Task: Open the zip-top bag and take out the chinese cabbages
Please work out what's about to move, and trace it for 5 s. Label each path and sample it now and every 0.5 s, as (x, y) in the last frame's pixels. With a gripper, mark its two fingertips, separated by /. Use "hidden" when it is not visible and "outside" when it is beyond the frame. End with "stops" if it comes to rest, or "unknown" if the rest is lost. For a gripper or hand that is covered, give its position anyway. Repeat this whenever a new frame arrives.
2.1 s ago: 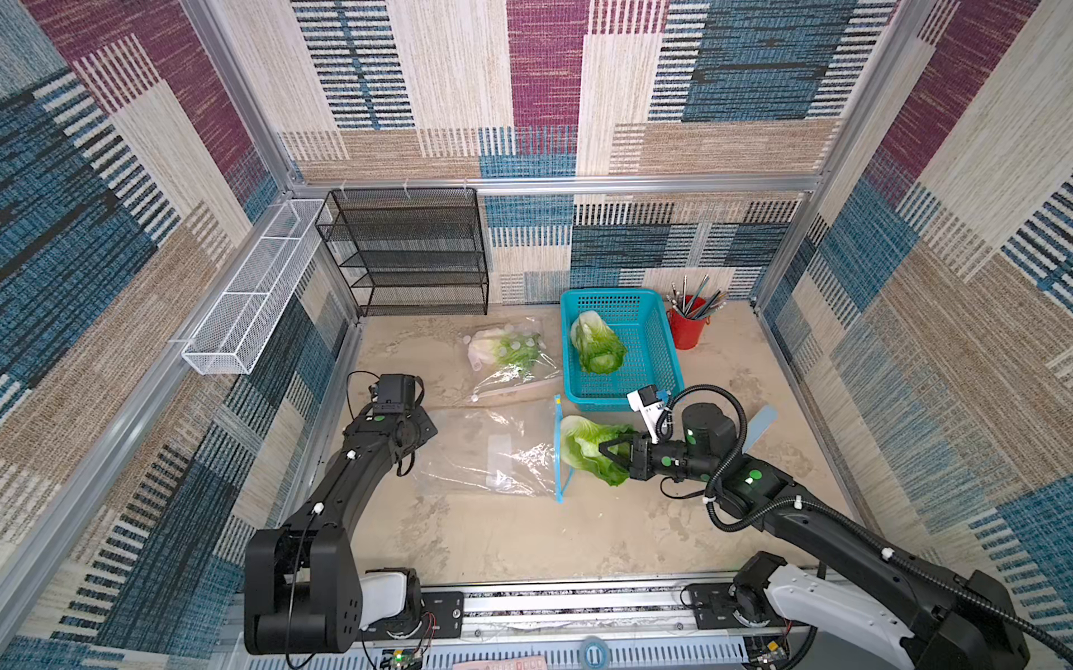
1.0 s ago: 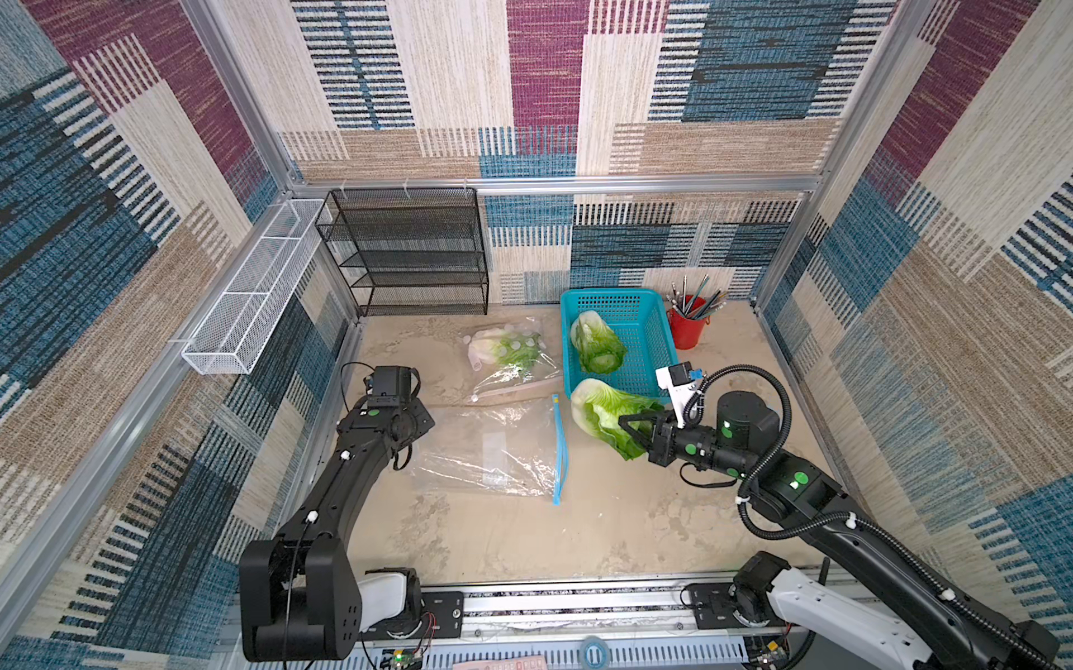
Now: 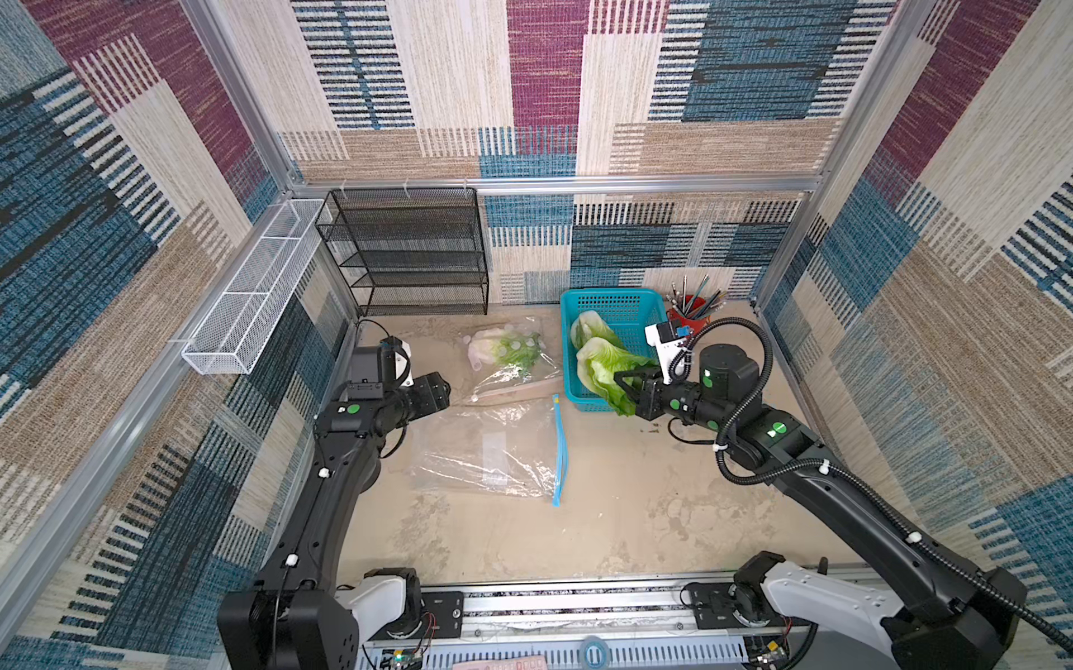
chinese cabbage: (614, 374) (618, 358) (631, 331) (635, 326) (635, 330) (635, 335) (637, 337) hidden (639, 337) stops
robot's right gripper: (615, 376)/(616, 376) (617, 360)/(618, 359) (632, 325)/(633, 325) (636, 308)/(637, 308) (632, 326)/(633, 326) (626, 340)/(645, 343) (624, 331)/(646, 333) (553, 358)/(567, 351) (515, 386)/(525, 377) (509, 400)/(522, 385) (502, 401)/(515, 381)

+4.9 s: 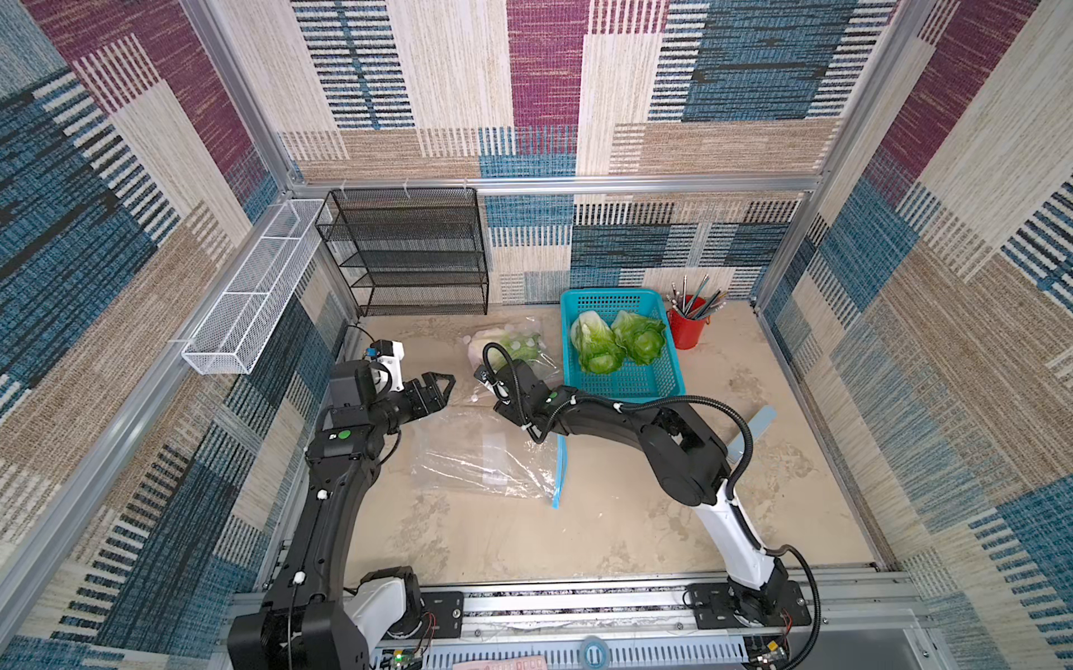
pale chinese cabbage: (505, 350) (505, 350) (505, 350) (505, 351) (501, 356) (495, 362) (491, 367) (493, 402) (509, 449) (505, 456) (505, 457)
clear bag with pink zipper: (510, 360) (510, 360) (510, 358) (507, 356) (503, 354) (498, 352) (495, 353) (496, 395) (509, 448) (506, 454) (506, 457)
robot's left gripper: (424, 390)/(453, 379) (424, 390)/(452, 379) (423, 389)/(452, 379) (424, 388)/(448, 379) (423, 386)/(443, 378) (422, 383)/(435, 379) (430, 363)/(439, 364) (436, 376)/(446, 381) (446, 397)/(452, 401) (455, 415)/(460, 419) (463, 428)/(467, 432)
robot's right gripper: (503, 401)/(516, 381) (500, 396)/(513, 372) (499, 383)/(502, 375) (497, 359)/(497, 359) (496, 342)/(497, 341) (496, 315)/(496, 315) (497, 314)/(497, 314) (501, 373)/(501, 372) (510, 412)/(510, 412) (505, 425)/(505, 424) (502, 429)/(502, 428)

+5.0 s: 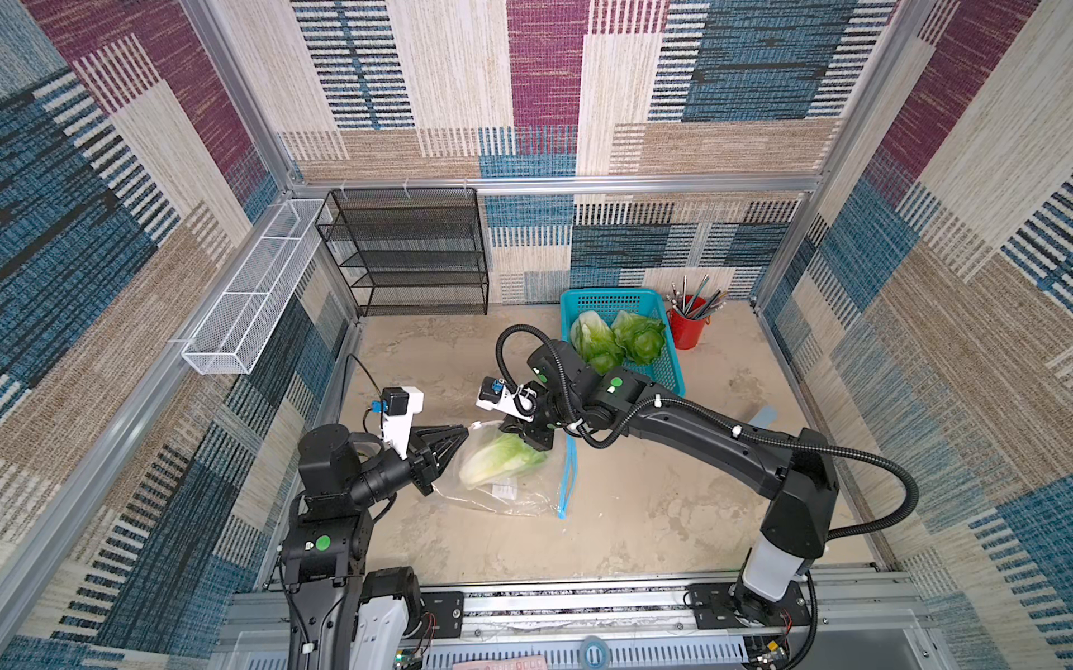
robot's right gripper: (502, 429)/(502, 428) (502, 430)/(502, 429) (502, 431)/(502, 430) (502, 433)/(502, 433) (502, 433)/(502, 432) (504, 433)/(504, 432) (504, 433)/(504, 433) (503, 433)/(503, 432) (498, 436)/(502, 408) (477, 428)/(477, 408) (479, 433)/(478, 418)

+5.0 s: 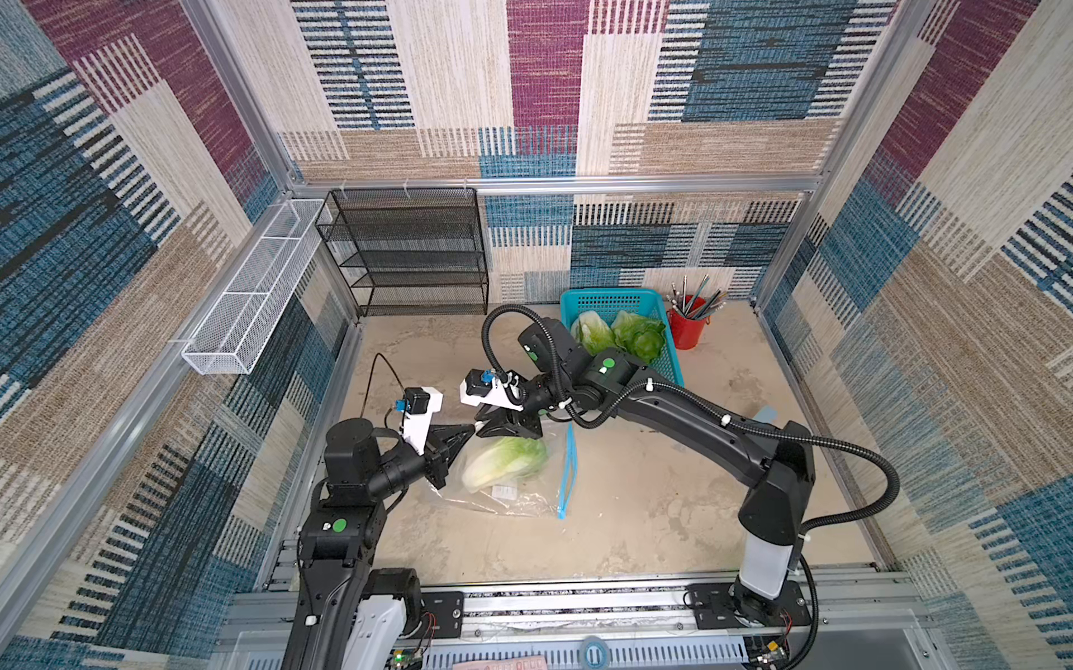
robot's left gripper: (473, 428)/(473, 428) (474, 429)/(475, 430) (474, 429)/(475, 430) (472, 428)/(473, 429) (467, 426)/(468, 427) (463, 427)/(464, 428) (459, 427)/(460, 427) (453, 425)/(453, 426) (447, 426)/(447, 427) (439, 426)/(440, 426) (436, 427)/(437, 427)
robot's right gripper: (479, 433)/(478, 419) (480, 429)/(479, 415) (480, 428)/(479, 426) (487, 427)/(486, 424) (498, 425)/(498, 422) (509, 424)/(509, 421) (521, 422)/(521, 419) (530, 422)/(530, 420) (542, 421)/(542, 419) (551, 418)/(551, 416) (564, 419)/(565, 417)

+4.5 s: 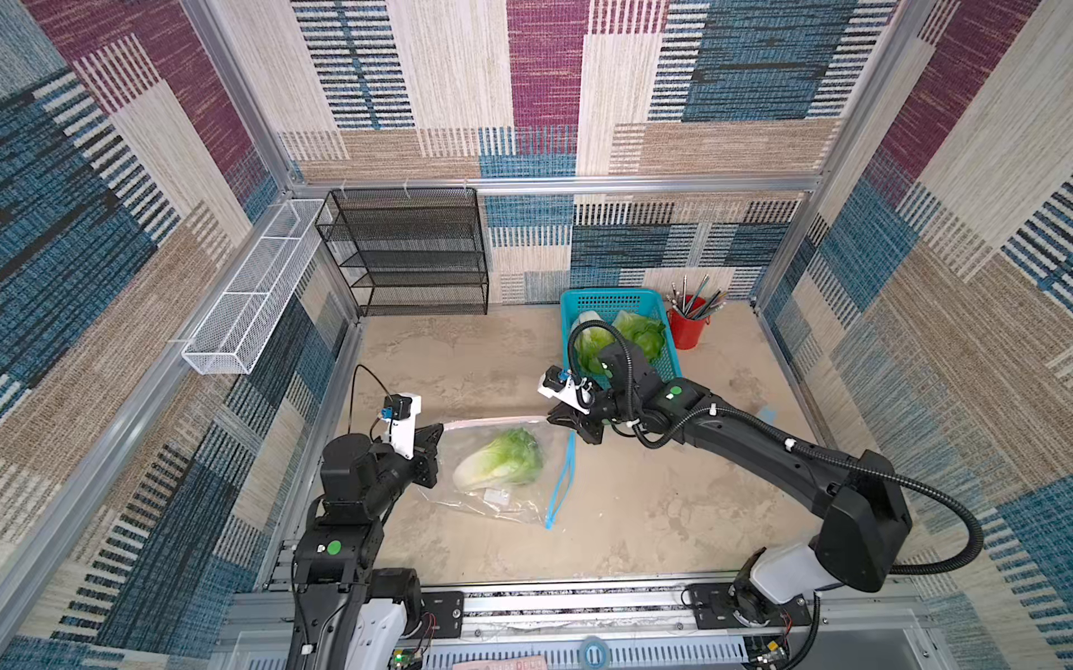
robot's left gripper: (439, 426)/(440, 426) (436, 427)/(437, 427) (438, 427)/(439, 427) (447, 425)/(448, 425) (453, 428)/(454, 428) (437, 422)/(451, 425) (429, 393)/(450, 397) (474, 394)/(489, 403) (484, 398)/(494, 404) (487, 410)/(491, 413) (485, 411)/(492, 415)

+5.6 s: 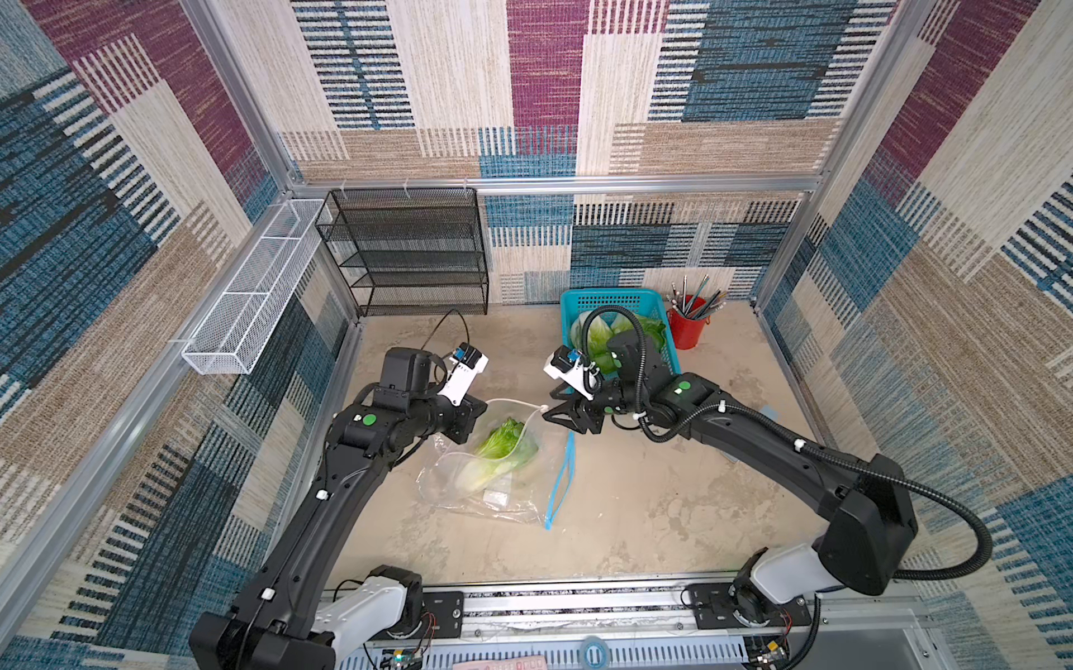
pale chinese cabbage: (498, 456) (480, 439) (463, 442) (456, 458) (470, 464) (484, 467) (495, 466) stops
clear bag with pink zipper: (490, 451) (475, 437) (460, 436) (453, 447) (470, 453) (489, 456) (499, 458) stops
robot's left gripper: (485, 407)/(486, 407) (467, 393)/(468, 393) (425, 385)/(426, 385) (432, 412)/(432, 412) (470, 421)/(470, 421) (504, 423)/(505, 423) (506, 421)/(506, 421) (497, 418)/(498, 417) (501, 418)/(502, 417) stops
robot's right gripper: (545, 416)/(552, 396) (564, 398)/(578, 368) (567, 395)/(581, 370) (563, 397)/(575, 376) (538, 421)/(544, 406) (521, 433)/(525, 427) (515, 435)/(517, 434) (536, 443)/(539, 442) (520, 426)/(525, 424) (508, 438)/(518, 435) (503, 443)/(524, 439)

